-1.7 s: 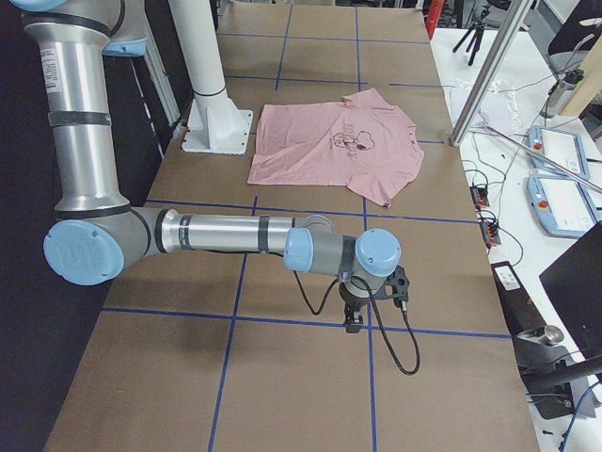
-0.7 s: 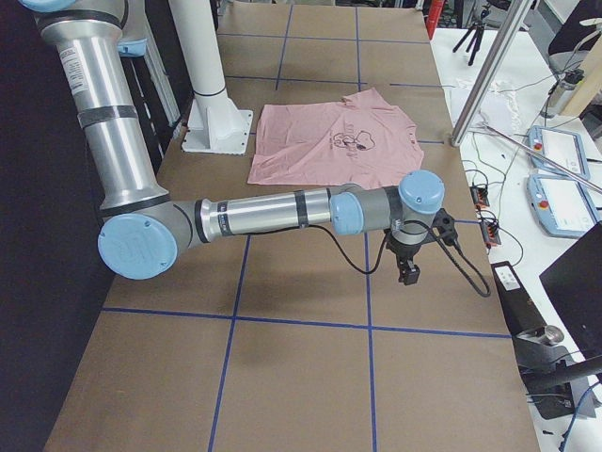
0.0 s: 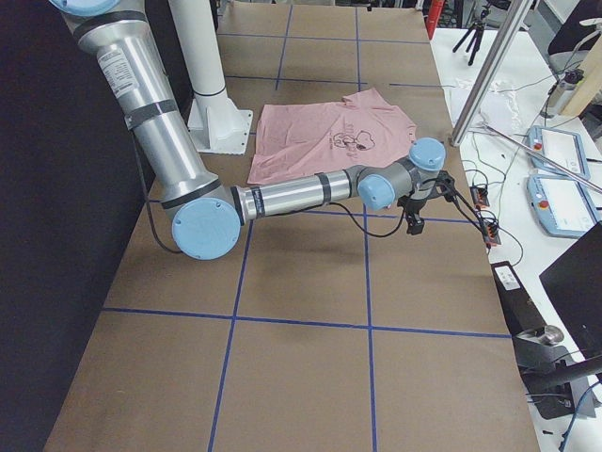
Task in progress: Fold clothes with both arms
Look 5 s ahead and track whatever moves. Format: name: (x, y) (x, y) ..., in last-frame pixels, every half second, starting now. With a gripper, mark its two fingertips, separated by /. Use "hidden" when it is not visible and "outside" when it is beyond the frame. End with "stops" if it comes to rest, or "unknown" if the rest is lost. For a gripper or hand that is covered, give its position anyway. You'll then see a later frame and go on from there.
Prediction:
robot's left gripper: (376, 6)/(369, 13) (379, 14)/(373, 20) (382, 18)/(378, 26) stops
robot's right gripper: (400, 206)/(409, 230) (397, 184)/(401, 206) (390, 191)/(393, 212) (381, 195)/(384, 214) (382, 198)/(384, 214) (385, 198)/(388, 211) (387, 202)/(388, 208) (386, 201)/(388, 212) (384, 201)/(387, 213) (385, 207)/(385, 208) (387, 194)/(387, 194)

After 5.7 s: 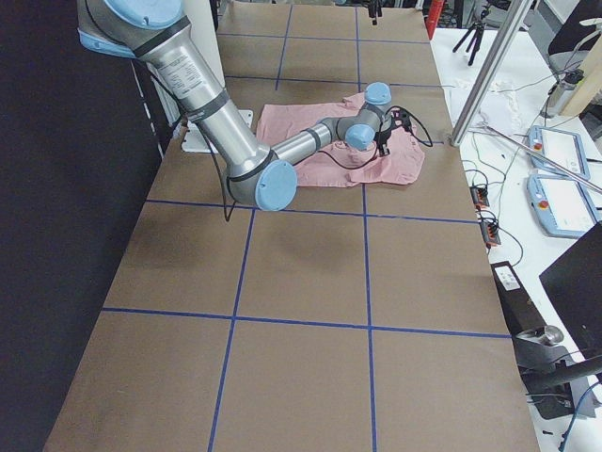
robot's left gripper: (379, 18)/(374, 26) (378, 18)/(373, 26) (381, 19)/(377, 27) (375, 48)/(376, 56) (363, 78)/(367, 87) (366, 84)/(370, 94) (367, 85)/(371, 94) (368, 86)/(371, 95) (369, 89)/(372, 96) (370, 92)/(371, 95) (371, 94)/(371, 94)
robot's right gripper: (382, 156)/(382, 156) (387, 147)/(389, 151) (382, 137)/(386, 152) (374, 130)/(374, 148) (372, 142)/(372, 160) stops

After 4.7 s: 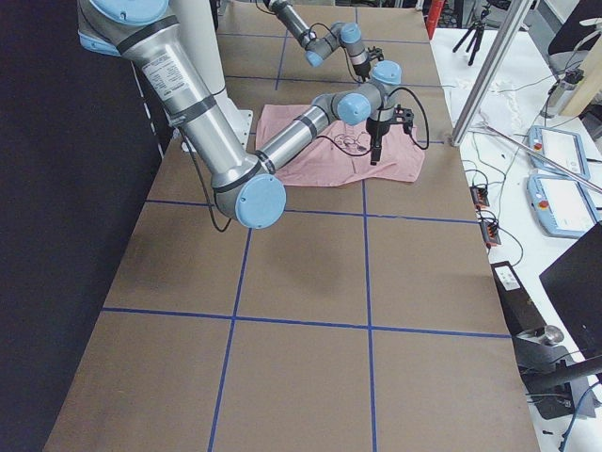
robot's left gripper: (370, 94)/(371, 95) (371, 91)/(371, 91) (375, 101)/(375, 101) (381, 119)/(382, 119) (372, 107)/(378, 115) (348, 81)/(349, 89) (335, 67)/(335, 75) stops
robot's right gripper: (372, 146)/(373, 164) (372, 147)/(373, 166) (371, 150)/(372, 168) (370, 151)/(371, 170) (369, 151)/(370, 170) (344, 155)/(341, 176) (291, 155)/(285, 174) (261, 161)/(255, 179) (258, 168)/(252, 185) (257, 172)/(252, 189) (256, 175)/(251, 189)

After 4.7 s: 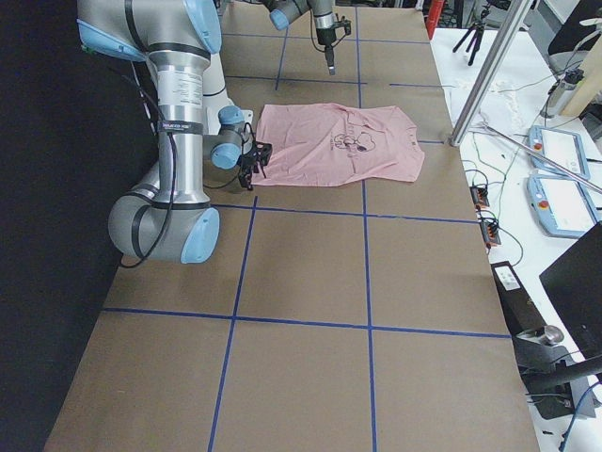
pink T-shirt: (337, 144) (337, 144) (337, 144) (337, 144) (338, 144) (339, 144) (339, 144) (339, 144) (339, 144) (334, 142) (324, 136)
robot's left gripper: (331, 68)/(332, 76) (331, 69)/(332, 76) (331, 69)/(332, 77) (323, 74)/(324, 82) (283, 91)/(289, 100) (269, 99)/(275, 109) (267, 102)/(273, 112) (267, 104)/(272, 112) (269, 108)/(269, 108) (271, 104)/(271, 104) (269, 89)/(269, 89)
robot's right gripper: (257, 174)/(251, 190) (256, 176)/(252, 188) (256, 180)/(256, 181) (259, 175)/(259, 175) (266, 171)/(265, 172) (267, 167)/(267, 167) (268, 167)/(268, 167) (268, 167)/(268, 167) (269, 167)/(269, 167) (269, 165)/(269, 165) (263, 152)/(262, 152)

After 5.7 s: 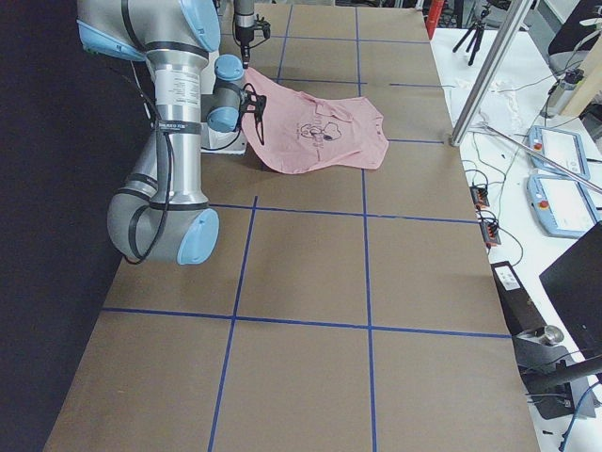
pink T-shirt: (311, 129) (321, 131) (334, 131) (341, 130) stops
robot's left gripper: (246, 70)/(246, 70) (273, 65)/(273, 65) (319, 67)/(319, 67) (348, 74)/(348, 75) (361, 81)/(361, 82) (362, 84)/(363, 85) (361, 77)/(365, 87) (355, 73)/(360, 81) (351, 73)/(356, 80) stops
robot's right gripper: (240, 128)/(239, 128) (271, 131)/(271, 131) (330, 136)/(330, 136) (372, 143)/(372, 143) (381, 142)/(381, 142) (380, 139)/(380, 140) (377, 130)/(376, 146) (347, 140)/(345, 159) (325, 155)/(321, 173) (314, 158)/(310, 176) (309, 161)/(306, 177)

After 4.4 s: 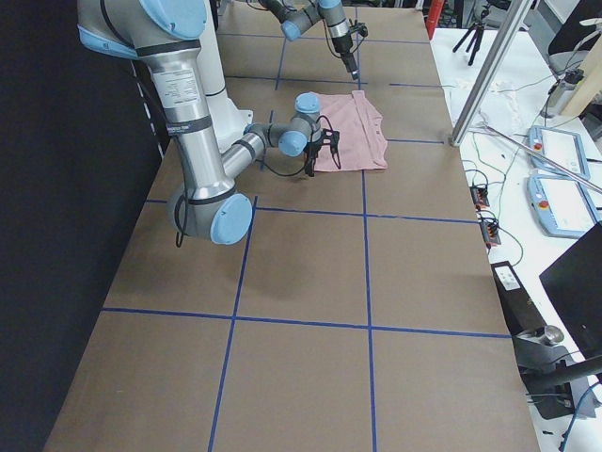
pink T-shirt: (344, 132) (344, 132) (344, 132) (344, 132) (345, 132) (333, 140) (318, 151) (307, 158) (299, 163) stops
robot's left gripper: (350, 74)/(355, 80) (349, 74)/(354, 80) (349, 74)/(354, 81) (349, 74)/(354, 81) (349, 74)/(354, 81) (349, 74)/(354, 81) (349, 75)/(353, 82) (343, 79)/(348, 87) (312, 91)/(319, 99) (281, 106)/(289, 116) (280, 111)/(287, 121)
robot's right gripper: (315, 158)/(311, 176) (309, 160)/(306, 176) (309, 164)/(306, 177) (309, 164)/(308, 173) (310, 167)/(310, 169) (298, 169)/(298, 170) (258, 182)/(258, 183) (245, 170)/(242, 179) (272, 145)/(267, 165) (292, 134)/(286, 155) (295, 132)/(289, 153)

